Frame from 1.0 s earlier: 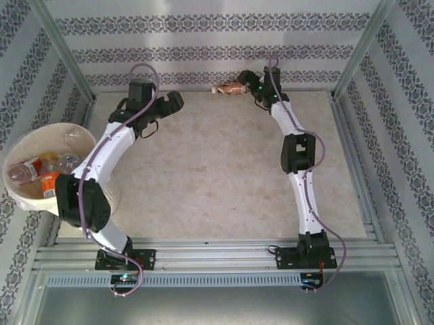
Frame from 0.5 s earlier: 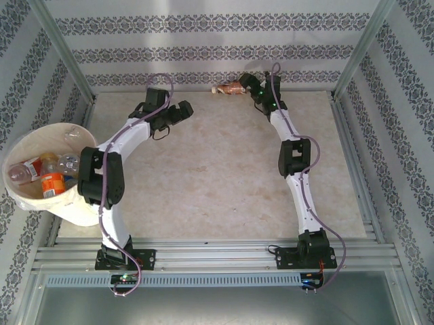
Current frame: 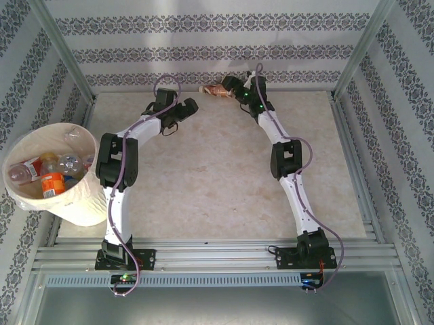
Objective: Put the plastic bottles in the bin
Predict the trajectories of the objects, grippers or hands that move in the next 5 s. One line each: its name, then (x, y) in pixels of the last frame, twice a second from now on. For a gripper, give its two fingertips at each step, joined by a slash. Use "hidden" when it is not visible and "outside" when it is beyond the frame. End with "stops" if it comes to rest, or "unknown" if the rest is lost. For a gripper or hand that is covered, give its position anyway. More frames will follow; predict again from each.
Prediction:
plastic bottle with brown-orange label: (218, 91) (203, 96) (189, 101) (181, 106) hidden hidden (176, 94) (153, 89) (87, 97) (64, 118) (57, 138)
robot's left gripper: (177, 118)/(193, 107) (171, 111)/(185, 98) (174, 108)/(188, 96) (173, 112)/(191, 103) (177, 118)/(189, 114) (176, 120)/(187, 117) (179, 117)/(191, 115) (145, 113)/(160, 110) (82, 124)/(100, 118) (70, 150)/(86, 141) (59, 174)/(74, 161)
robot's right gripper: (223, 80)/(233, 89) (201, 89)/(210, 97) (200, 89)/(215, 96) (201, 95)/(213, 104) (203, 92)/(216, 103) (216, 98)/(232, 105) (227, 102)/(245, 106) (228, 92)/(246, 94) (229, 91)/(247, 94) (227, 82)/(245, 85) (219, 84)/(238, 86)

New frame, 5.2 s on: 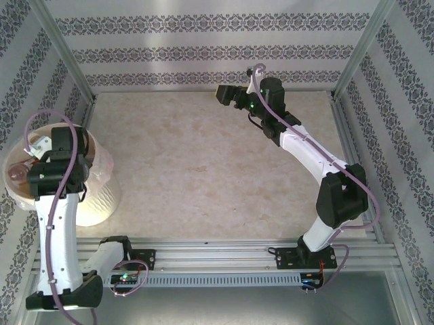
plastic bottle with brown-orange label: (50, 145) hidden hidden (65, 140) stops
robot's left gripper: (56, 176)/(73, 162) (56, 162)/(82, 139) (54, 141)/(80, 119) (36, 139)/(57, 114) (34, 138)/(51, 113) (38, 130)/(55, 105) (104, 98)/(130, 87) (141, 124)/(167, 124) (130, 142)/(155, 144) (127, 154)/(150, 153) (125, 156)/(148, 155)
robot's right gripper: (219, 87)/(238, 88) (220, 96)/(239, 95) (220, 96)/(239, 95) (217, 95)/(237, 95) (216, 95)/(236, 94) (217, 96)/(238, 95) (231, 99)/(253, 98) (289, 115)/(313, 123) (292, 140)/(315, 146) (279, 152)/(301, 152) (283, 147)/(306, 148)

